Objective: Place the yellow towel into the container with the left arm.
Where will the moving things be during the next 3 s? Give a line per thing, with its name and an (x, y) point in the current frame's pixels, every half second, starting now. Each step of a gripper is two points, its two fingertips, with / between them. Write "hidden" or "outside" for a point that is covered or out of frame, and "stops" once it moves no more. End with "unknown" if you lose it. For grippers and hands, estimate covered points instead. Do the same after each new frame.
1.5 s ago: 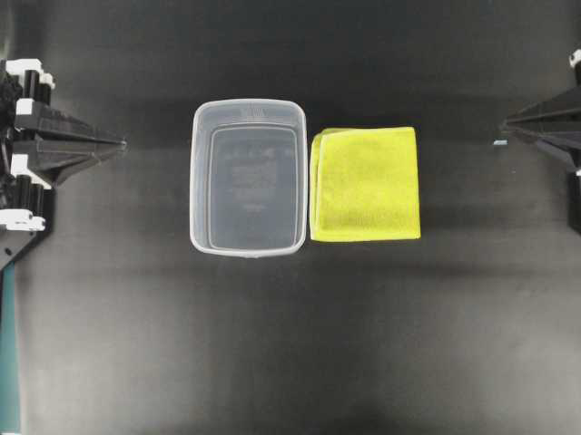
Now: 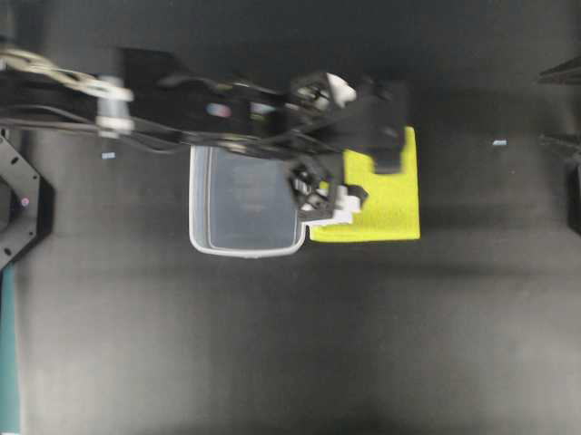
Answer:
yellow towel: (366, 185) (366, 185) (365, 181) (362, 170) (289, 157) (246, 159) (251, 169)
left gripper: (363, 194)/(358, 122) (370, 205)/(370, 141) (371, 199)/(372, 150) (367, 174)/(368, 150) (290, 157)/(290, 143) (244, 160)/(244, 147) (249, 169)/(249, 157)
right gripper: (538, 78)/(540, 139) (544, 75)/(547, 137) (548, 74)/(551, 137) stops

